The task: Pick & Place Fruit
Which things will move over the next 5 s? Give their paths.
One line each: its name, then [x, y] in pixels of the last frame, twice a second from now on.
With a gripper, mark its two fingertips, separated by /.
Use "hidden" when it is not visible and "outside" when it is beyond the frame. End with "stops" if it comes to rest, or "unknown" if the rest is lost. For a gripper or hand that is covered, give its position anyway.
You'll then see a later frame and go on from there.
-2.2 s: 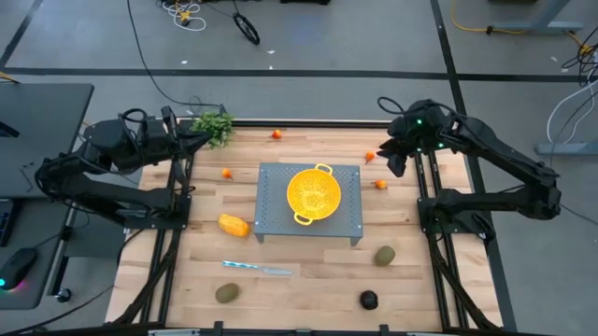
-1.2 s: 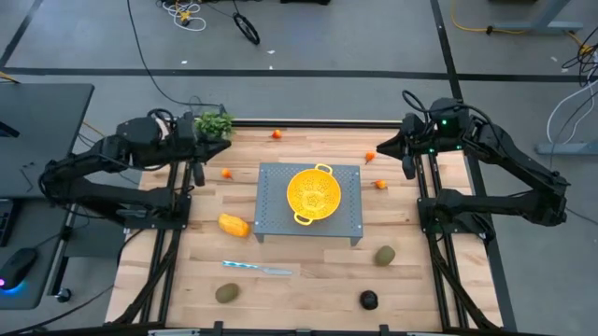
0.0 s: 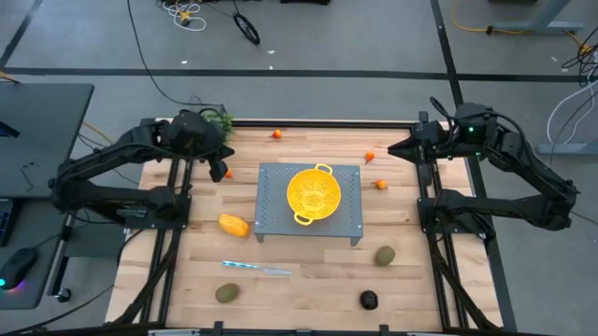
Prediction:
robot's left gripper: [234, 152]/[234, 152] [237, 158]/[237, 158] [237, 174]/[237, 174] [233, 184]/[233, 184] [232, 181]/[232, 182] [227, 169]/[227, 170] [222, 161]/[224, 168] [218, 155]/[225, 170] [223, 161]/[225, 177] [228, 160]/[225, 177] [231, 160]/[227, 177]

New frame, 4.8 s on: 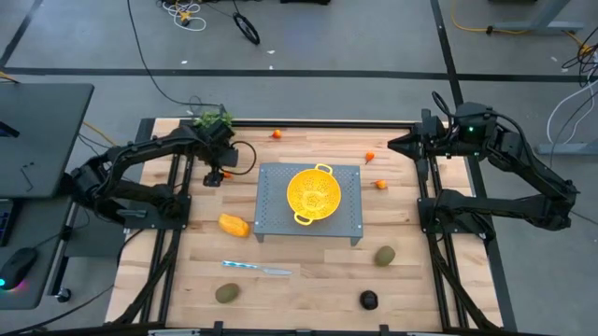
robot's left gripper: [230, 159]/[226, 176] [228, 162]/[224, 179] [229, 163]/[226, 180] [229, 167]/[227, 183] [228, 166]/[226, 182] [229, 169]/[227, 179] [228, 170]/[227, 178] [226, 169]/[225, 176] stops

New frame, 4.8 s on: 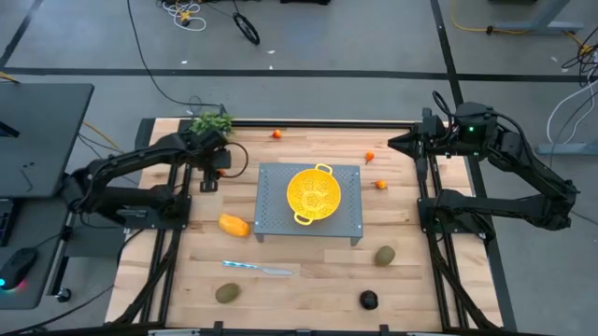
small orange fruit: [221, 172] [226, 169] [234, 167] [242, 176] [247, 179] [252, 173] [254, 160] [268, 159] [274, 160] [285, 165] [297, 171]
robot's left gripper: [222, 166]/[222, 174] [228, 167]/[229, 175] [236, 164]/[237, 172] [246, 175]/[247, 183] [249, 178]/[250, 187] [254, 166]/[255, 175] [256, 154]/[257, 164] [270, 152]/[271, 162] [277, 155]/[278, 165] [284, 157]/[285, 167] [299, 166]/[300, 176]

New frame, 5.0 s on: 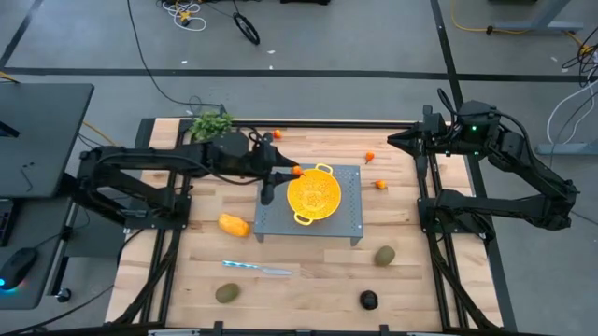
small orange fruit: [297, 171] [301, 176] [305, 181] [308, 187] [315, 196] [317, 203] stops
robot's left gripper: [299, 166]/[300, 176] [305, 176]/[305, 186] [311, 182]/[310, 191] [310, 182]/[310, 191] [310, 177]/[310, 194] [310, 179]/[310, 193] [310, 183]/[310, 189] [310, 185]/[310, 186] [301, 181]/[301, 181] [283, 164]/[283, 164] [262, 152]/[262, 152]

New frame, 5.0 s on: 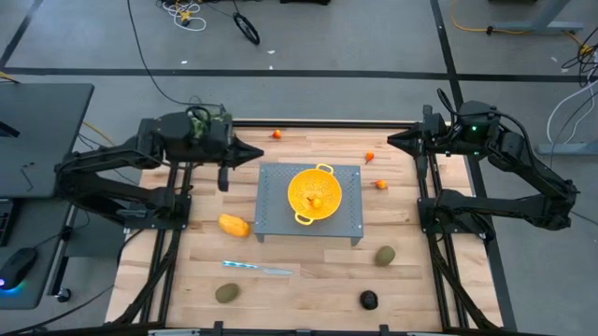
robot's left gripper: [262, 152]/[262, 152] [249, 141]/[249, 141] [248, 140]/[249, 140] stops
robot's right gripper: [388, 141]/[389, 138] [388, 141]/[389, 138] [383, 153]/[384, 151] [385, 161]/[386, 158] [398, 166]/[398, 164] [402, 163]/[403, 160] [408, 150]/[410, 147] [405, 153]/[406, 151] [389, 163]/[390, 160] [388, 163]/[390, 160] [386, 156]/[387, 154]

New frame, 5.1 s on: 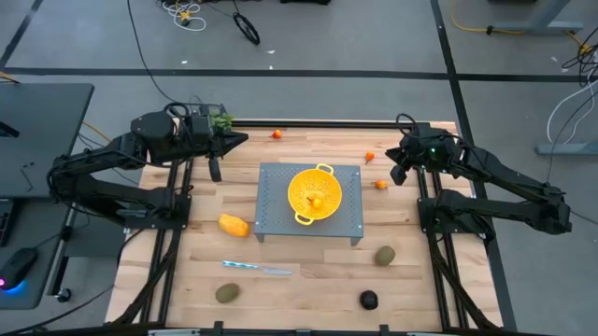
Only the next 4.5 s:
robot's right gripper: [386, 153]/[387, 151] [383, 147]/[385, 144] [380, 156]/[382, 154] [385, 172]/[389, 170] [384, 179]/[395, 173] [383, 181]/[392, 171] [379, 187]/[387, 178] stops

